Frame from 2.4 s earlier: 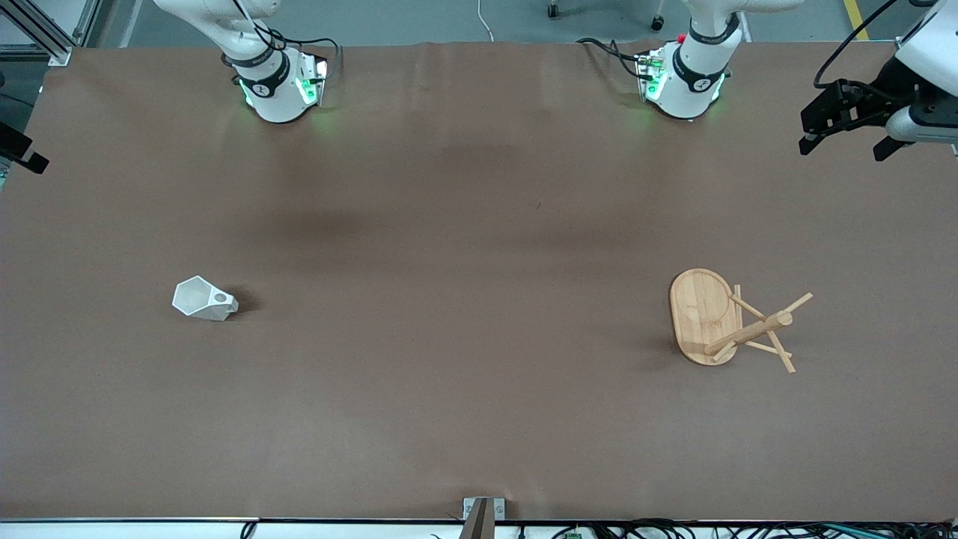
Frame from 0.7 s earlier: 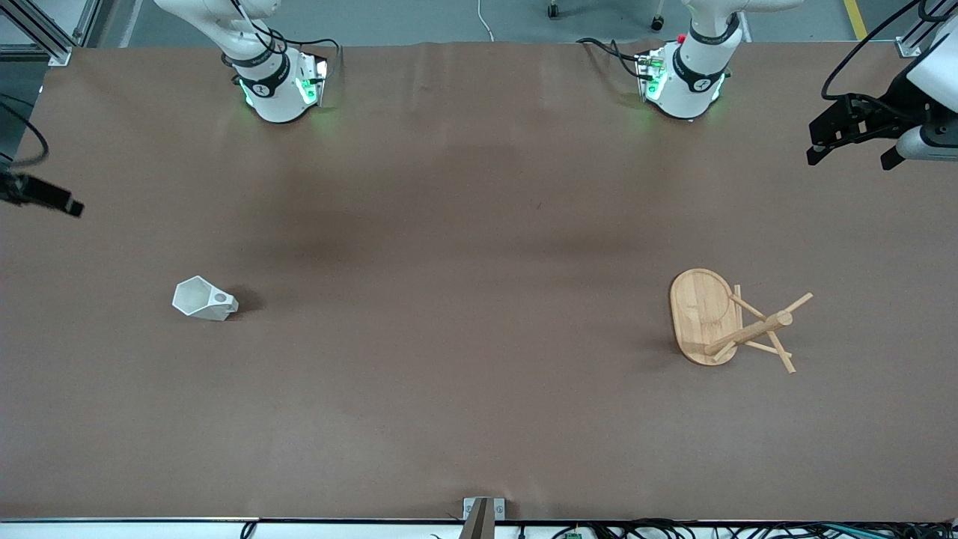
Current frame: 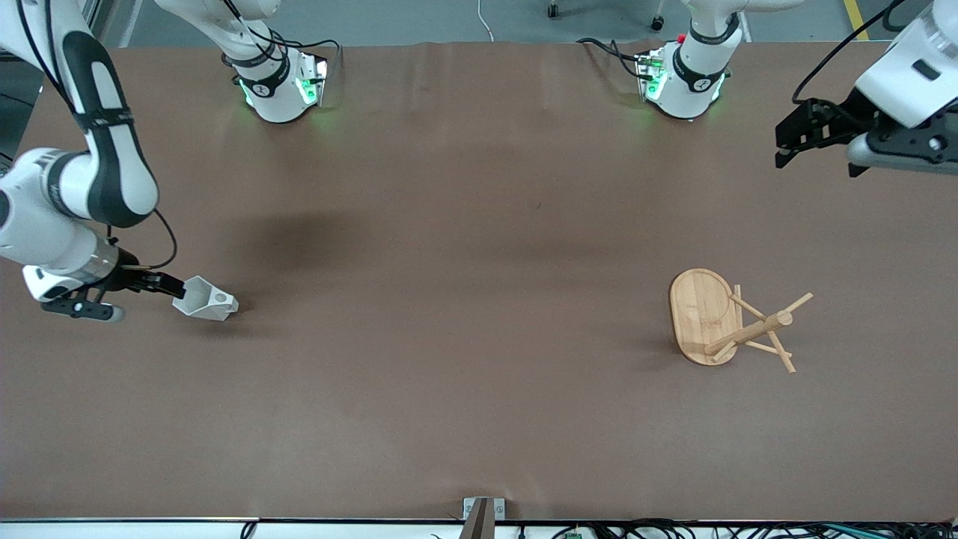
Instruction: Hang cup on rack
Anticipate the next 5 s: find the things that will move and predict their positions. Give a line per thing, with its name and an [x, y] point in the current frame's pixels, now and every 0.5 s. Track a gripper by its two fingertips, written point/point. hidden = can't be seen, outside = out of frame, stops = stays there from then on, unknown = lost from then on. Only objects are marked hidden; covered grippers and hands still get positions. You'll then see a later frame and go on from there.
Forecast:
white faceted cup: [204, 299] [203, 300] [203, 300] [198, 301] [183, 299] [250, 283] [340, 254] [396, 222] [427, 198] [435, 191] [436, 190]
robot's left gripper: [780, 163]/[847, 171] [746, 171]/[811, 181] [749, 175]/[814, 185] [750, 175]/[815, 185] [753, 179]/[820, 190] [670, 162]/[732, 186] [547, 129]/[594, 174] [471, 138]/[505, 191] [454, 143]/[480, 195] [442, 145]/[461, 195] [444, 158]/[459, 207]
robot's right gripper: [138, 287]/[178, 294] [160, 293]/[197, 298] [171, 296]/[192, 299] [184, 298]/[186, 298] [157, 300]/[159, 300] [239, 282]/[241, 282] [335, 257]/[336, 257] [394, 225]/[394, 224] [428, 203]/[428, 202] [436, 196]/[436, 195] [436, 196]/[436, 195]

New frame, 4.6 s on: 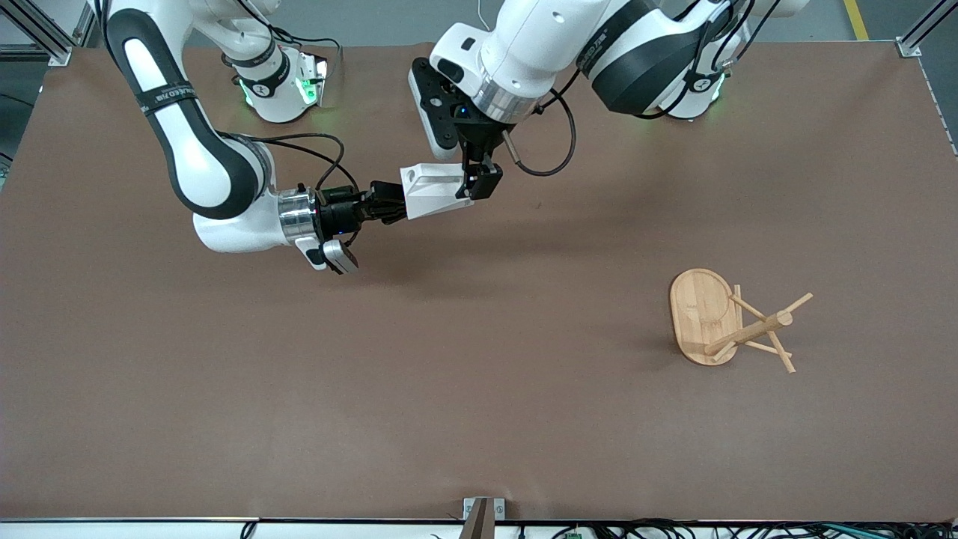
white faceted cup: [436, 190] [436, 190] [436, 190] [438, 194] [440, 197] [451, 215] [494, 252] [529, 278] [584, 301] [634, 302] [660, 303]
robot's left gripper: [442, 146]/[460, 196] [443, 159]/[458, 208] [446, 171]/[457, 207] [449, 173]/[460, 210] [452, 177]/[464, 214] [462, 189]/[476, 225] [496, 222]/[523, 255] [531, 249]/[566, 277] [577, 270]/[615, 289] [619, 277]/[657, 288] [648, 278]/[684, 289]
robot's right gripper: [436, 196]/[436, 195] [436, 196]/[436, 195] [436, 196]/[436, 195] [437, 197]/[436, 192] [392, 219]/[391, 198] [279, 249]/[293, 241] [145, 254]/[186, 250] [49, 220]/[102, 230] outside/[43, 190] [1, 179]/[58, 192] [3, 179]/[60, 191]

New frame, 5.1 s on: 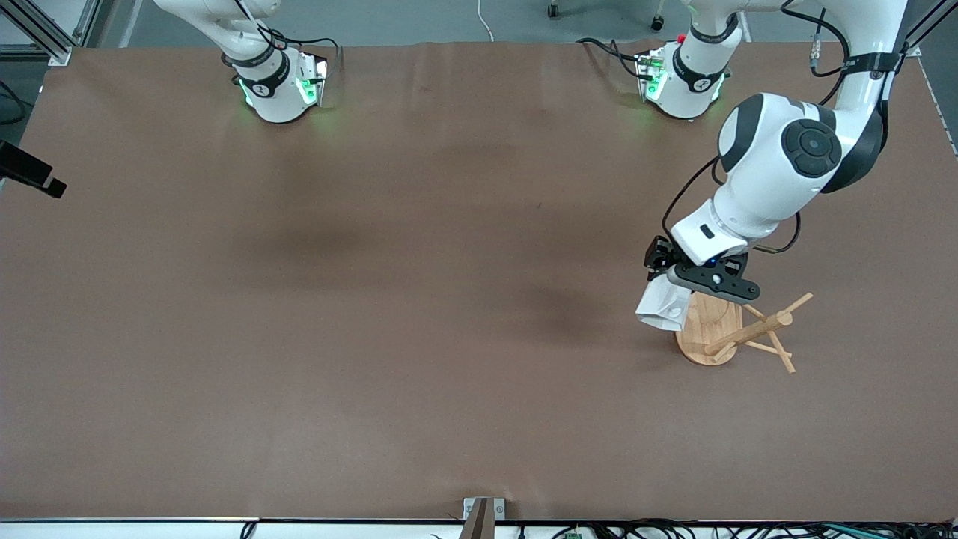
white faceted cup: [665, 304] [688, 307] [700, 306] [710, 306] [718, 307] [724, 312] [729, 318] [733, 325] stops
robot's left gripper: [653, 278]/[689, 289] [679, 281]/[715, 295] [694, 280]/[730, 295] [703, 278]/[738, 295] [711, 279]/[746, 295] [714, 281]/[748, 297] [713, 279]/[758, 299] [713, 270]/[761, 285] [741, 242]/[801, 251] [787, 210]/[855, 218] [800, 196]/[868, 201]

